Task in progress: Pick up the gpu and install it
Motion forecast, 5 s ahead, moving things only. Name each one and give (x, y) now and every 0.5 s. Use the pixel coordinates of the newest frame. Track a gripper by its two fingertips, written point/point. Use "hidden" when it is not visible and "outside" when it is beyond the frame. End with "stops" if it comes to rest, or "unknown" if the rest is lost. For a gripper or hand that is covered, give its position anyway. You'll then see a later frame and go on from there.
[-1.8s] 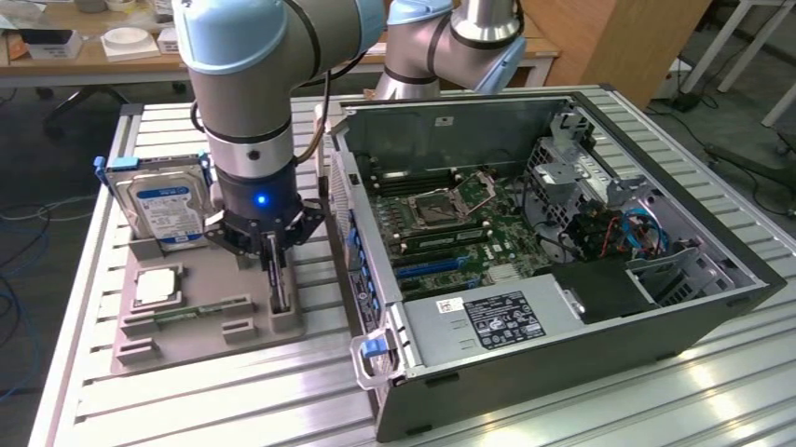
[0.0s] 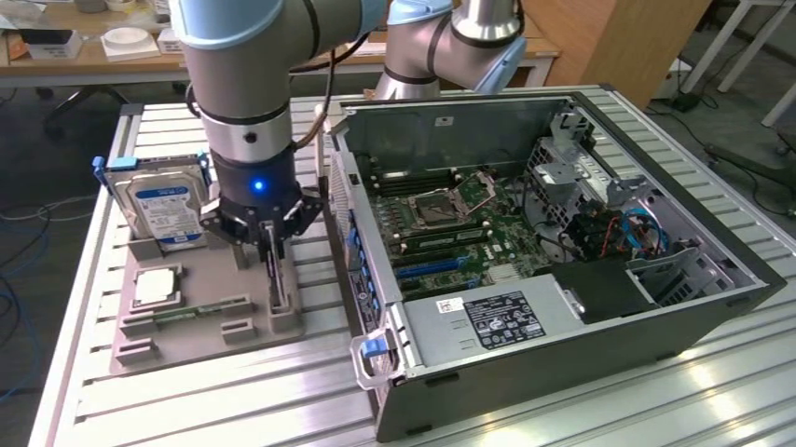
slim black graphics card: (275, 263) (273, 256) (272, 248) (270, 241) (268, 229) (266, 218) (264, 207) (262, 195) (260, 181) (258, 167) (255, 153)
gripper: (280, 254)/(266, 257) (278, 246)/(264, 249) (277, 240)/(263, 242) (276, 235)/(262, 237) (275, 225)/(260, 228) (273, 216)/(258, 218) (271, 206)/(255, 208) (269, 194)/(253, 196) (267, 183)/(251, 185) (265, 172)/(248, 174) (263, 159)/(246, 161)

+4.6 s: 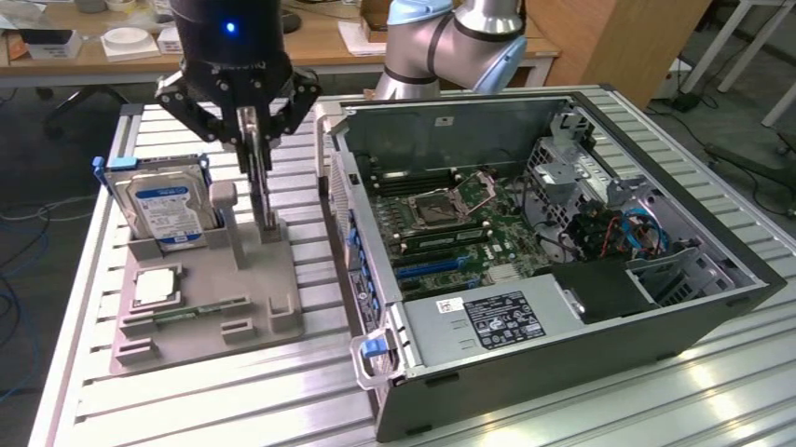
slim black graphics card: (257, 164) (254, 150) (253, 139) (251, 129) (260, 129) (268, 128) (277, 128) (284, 129) (291, 130) (298, 131) (308, 131)
gripper: (265, 169)/(248, 171) (263, 157)/(245, 159) (261, 145)/(243, 147) (260, 138)/(241, 139) (267, 137)/(248, 139) (277, 136)/(259, 138) (285, 136)/(267, 138) (289, 137)/(271, 139) (295, 138)/(278, 140) (302, 139)/(284, 141) (309, 139)/(291, 141)

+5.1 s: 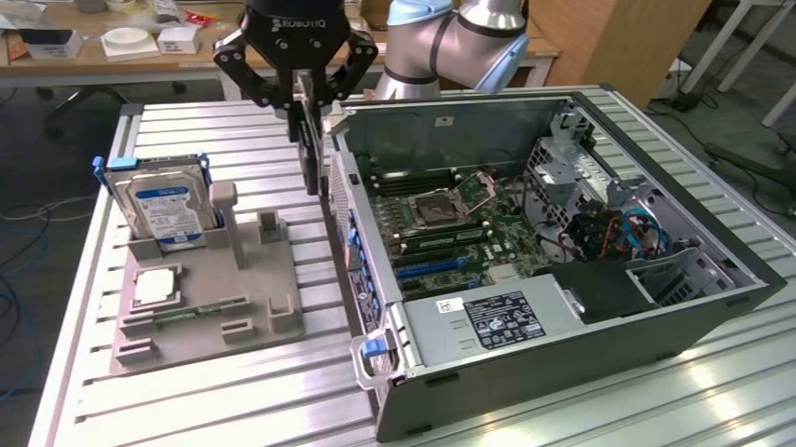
slim black graphics card: (310, 132) (317, 132) (325, 131) (333, 131) (340, 131) (348, 130) (356, 130) (362, 130) (367, 131) stops
gripper: (311, 139)/(293, 141) (319, 139)/(301, 140) (326, 138)/(309, 140) (333, 138)/(317, 140) (341, 137)/(324, 139) (347, 137)/(331, 138) (354, 136)/(338, 138) (360, 136)/(343, 138) (364, 136)/(348, 138) stops

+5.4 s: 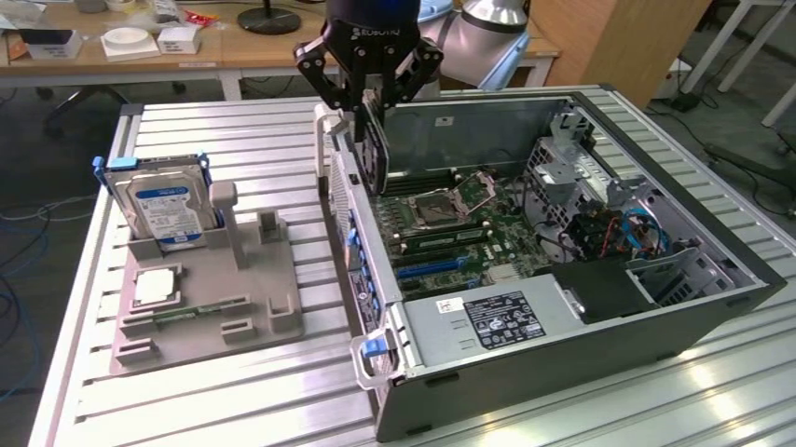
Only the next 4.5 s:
slim black graphics card: (374, 135) (377, 136) (381, 137) (386, 138) (391, 138) (396, 139) (402, 139) (408, 139) (413, 139) (419, 140)
gripper: (372, 138)/(356, 140) (375, 139)/(359, 141) (379, 140)/(364, 142) (384, 141)/(369, 143) (389, 141)/(374, 143) (395, 142)/(380, 144) (399, 142)/(384, 144) (403, 142)/(388, 144) (408, 142)/(393, 144) (414, 142)/(400, 144)

